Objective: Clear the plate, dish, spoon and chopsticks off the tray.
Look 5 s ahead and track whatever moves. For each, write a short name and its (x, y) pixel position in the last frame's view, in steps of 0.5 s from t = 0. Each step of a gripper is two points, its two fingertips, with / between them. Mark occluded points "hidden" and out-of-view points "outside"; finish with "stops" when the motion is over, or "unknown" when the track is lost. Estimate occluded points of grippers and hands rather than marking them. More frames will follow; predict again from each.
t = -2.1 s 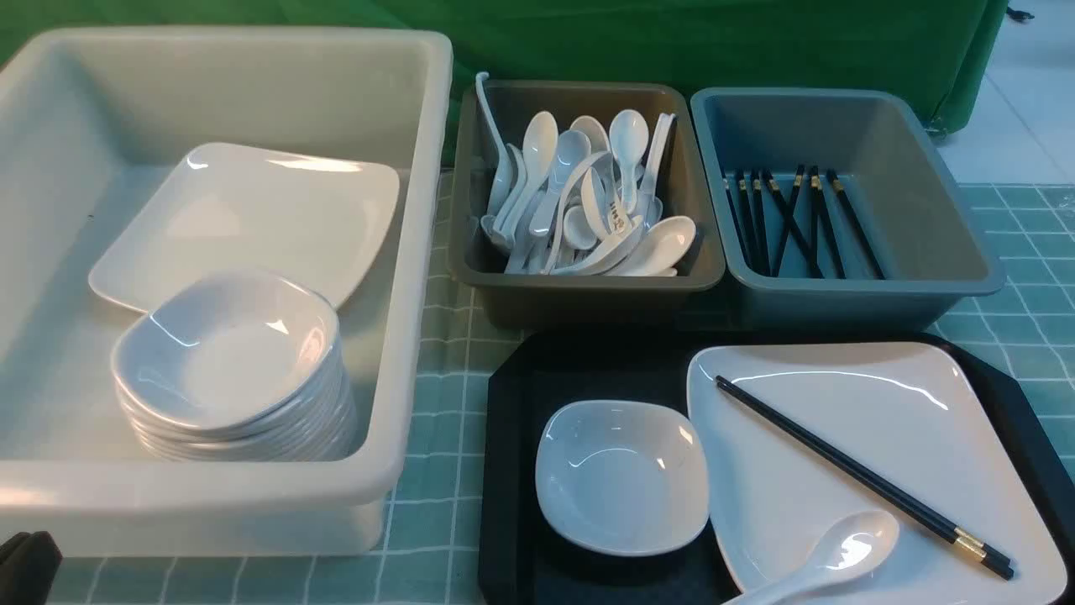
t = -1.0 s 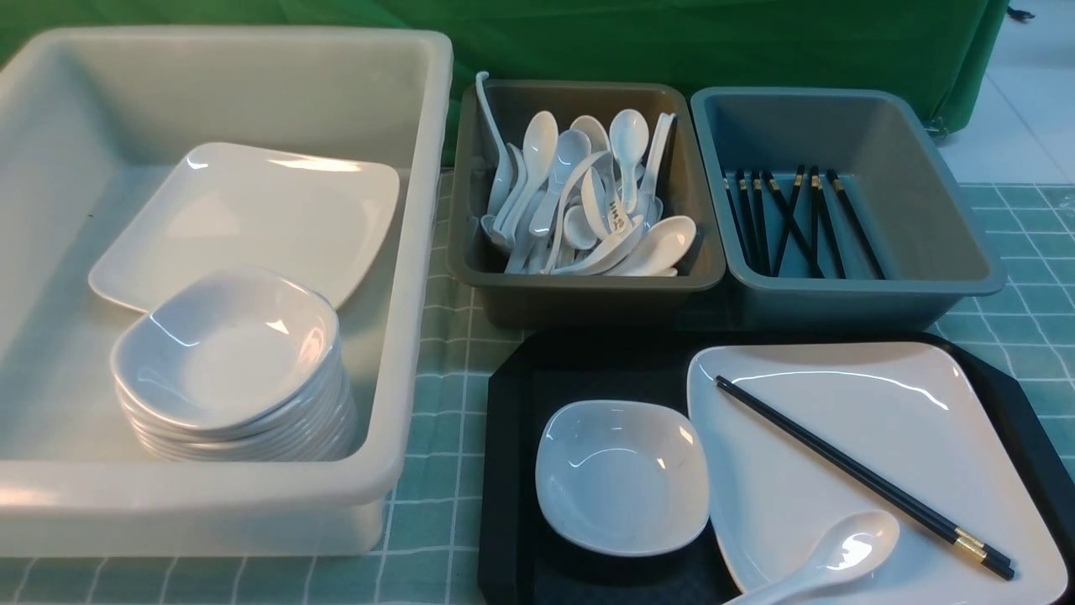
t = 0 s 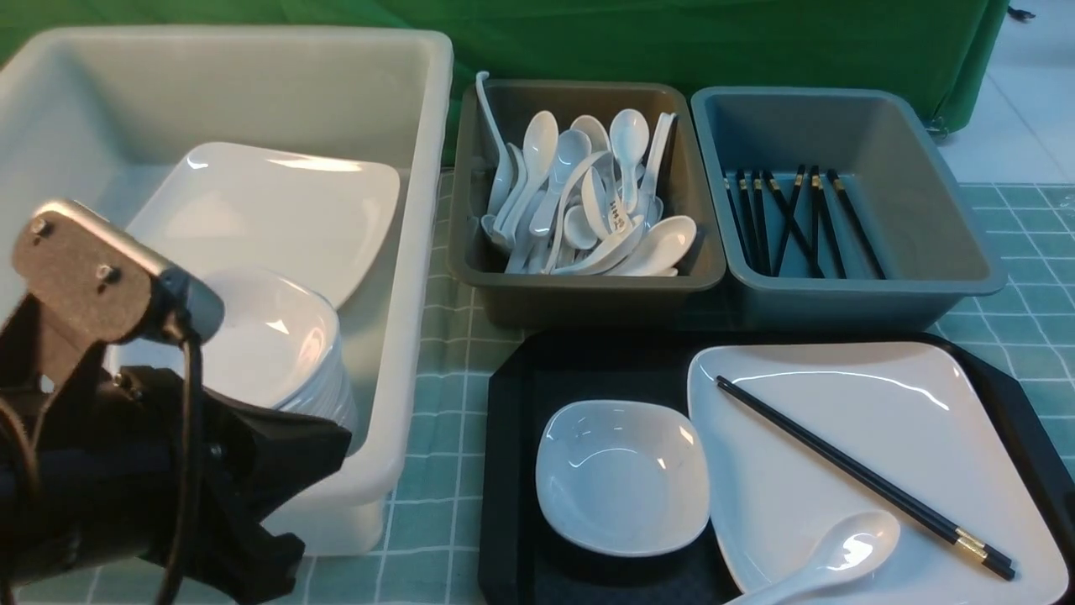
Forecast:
pair of black chopsticks: (867, 477) (867, 477) (867, 477) (870, 475) (892, 472) (896, 351) (880, 157) (858, 147) (834, 185) (810, 222) (810, 222)
robot's left gripper: (328, 443)/(330, 444) (232, 457)/(234, 459) (209, 479)/(210, 482) (209, 479)/(210, 482) (209, 479)/(210, 482) (178, 365)/(180, 367) (164, 330)/(167, 331) (173, 344)/(175, 346) (350, 473)/(352, 475) (703, 579)/(704, 581) (798, 545)/outside
robot's right gripper: outside (992, 533)/(1022, 503) (943, 556)/(975, 522) (931, 547)/(961, 512) (948, 546)/(961, 533) (936, 411)/(954, 397) (874, 156)/(894, 157) (854, 178)/(893, 181) (933, 313)/(952, 307) outside outside

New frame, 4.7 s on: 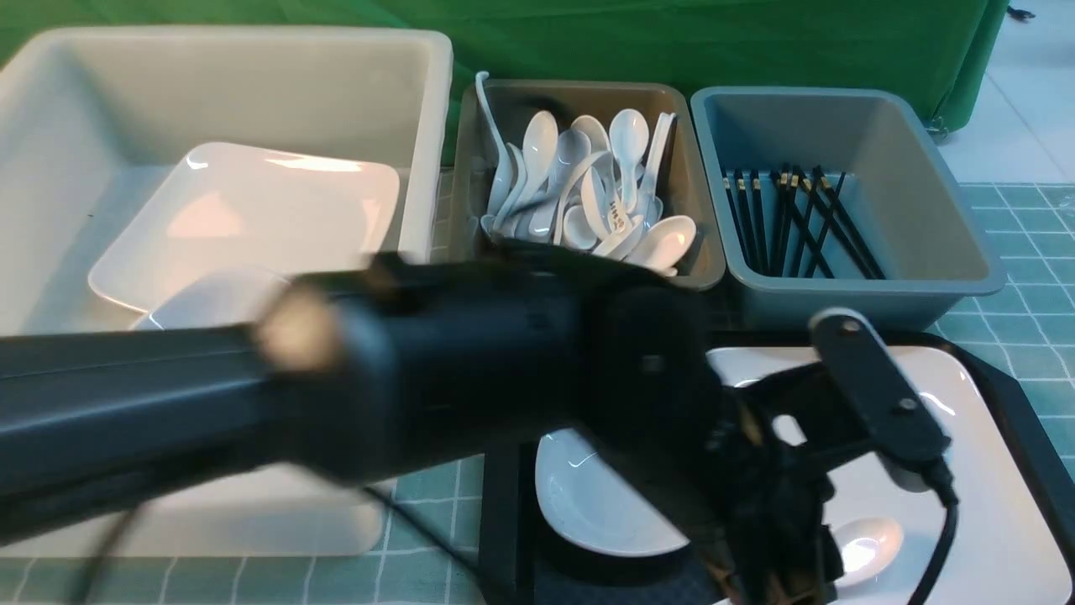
white soup spoon: (826, 566) (821, 563) (811, 561) (805, 513) (771, 291) (599, 147) (611, 156) stops
small white dish: (621, 477) (621, 477) (621, 477) (620, 477) (616, 477) (616, 477) (616, 477) (616, 477) (616, 477) (516, 424) (349, 336)
robot's left gripper: (806, 571)/(815, 592) (774, 545)/outside (783, 564)/(791, 589) (788, 567)/(790, 573) (743, 237)/(747, 242) (586, 111)/(630, 136) (648, 244)/(657, 258) (594, 495)/(593, 559) (584, 517)/(568, 575) (596, 528)/(595, 533) (417, 340)/(418, 344)

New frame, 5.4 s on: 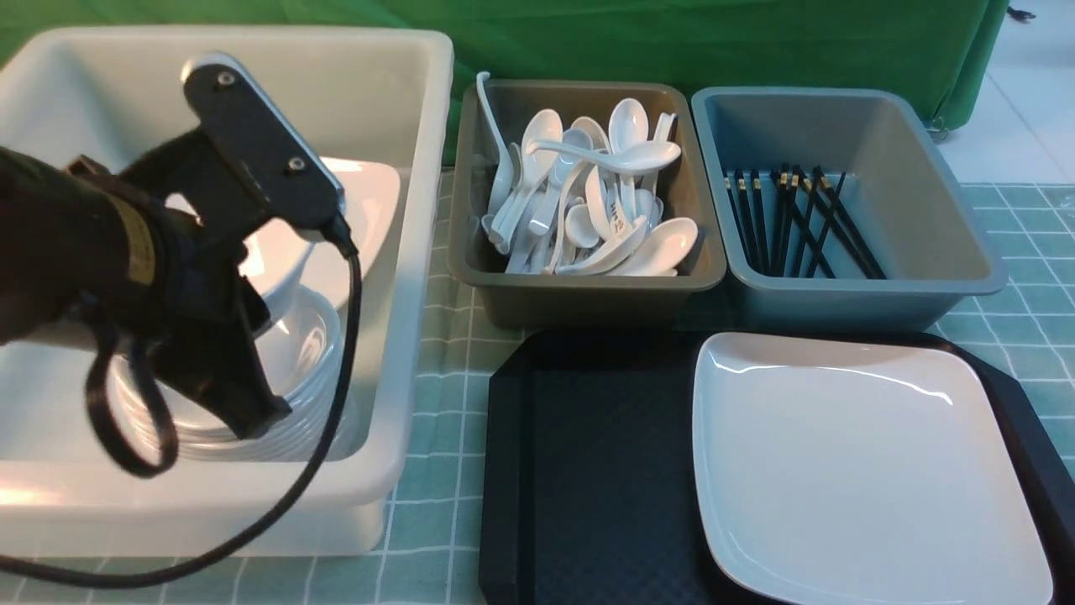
small white dish: (215, 266) (223, 324) hidden hidden (222, 343) (222, 343) hidden hidden (222, 343) stops
white square plate: (868, 471) (868, 471) (868, 471) (868, 471) (868, 471) (861, 465) (841, 390) (815, 272) (333, 82) (226, 196) (234, 203)
robot's left gripper: (245, 318)/(248, 321) (267, 354)/(275, 370) (375, 357)/(413, 419) (691, 552)/(677, 599) (745, 520)/(717, 587) (748, 544)/(740, 565) (781, 544)/(780, 550) (688, 334)/(688, 341) (251, 164)/(253, 168) (259, 219)/(261, 222) (268, 203)/(280, 234)

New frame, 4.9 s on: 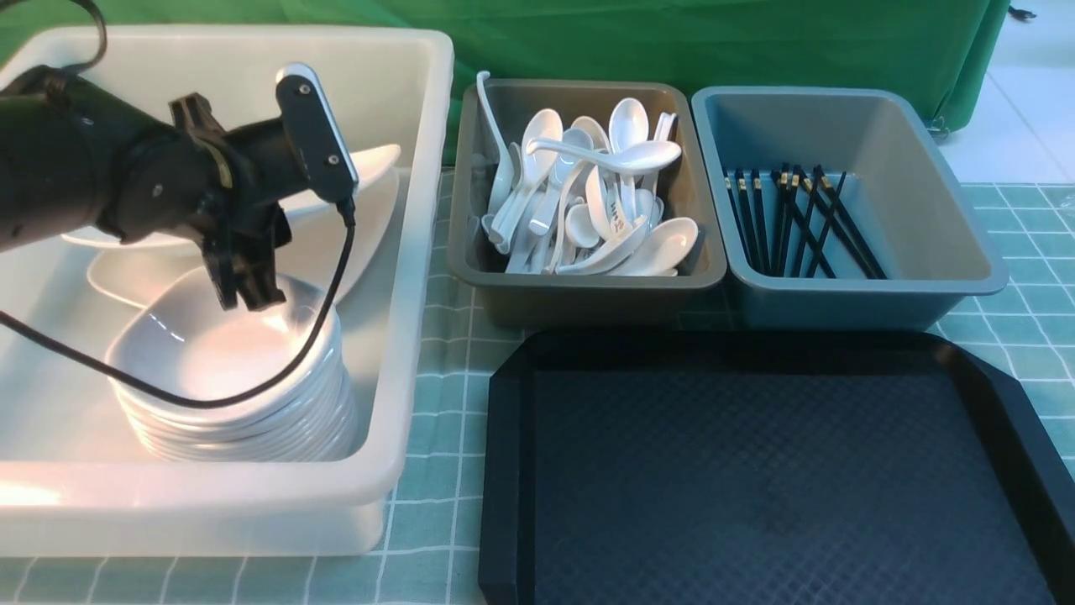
white square plate: (232, 198) (241, 221) stops
robot's left gripper: (267, 209)/(274, 227) (255, 192)/(280, 244) (260, 147)/(298, 189) (144, 115)/(146, 116) (89, 365)/(91, 366) (113, 398)/(116, 399) (114, 401)/(116, 402) (116, 404)/(119, 406) (116, 404)/(120, 406) (88, 386)/(91, 388) outside

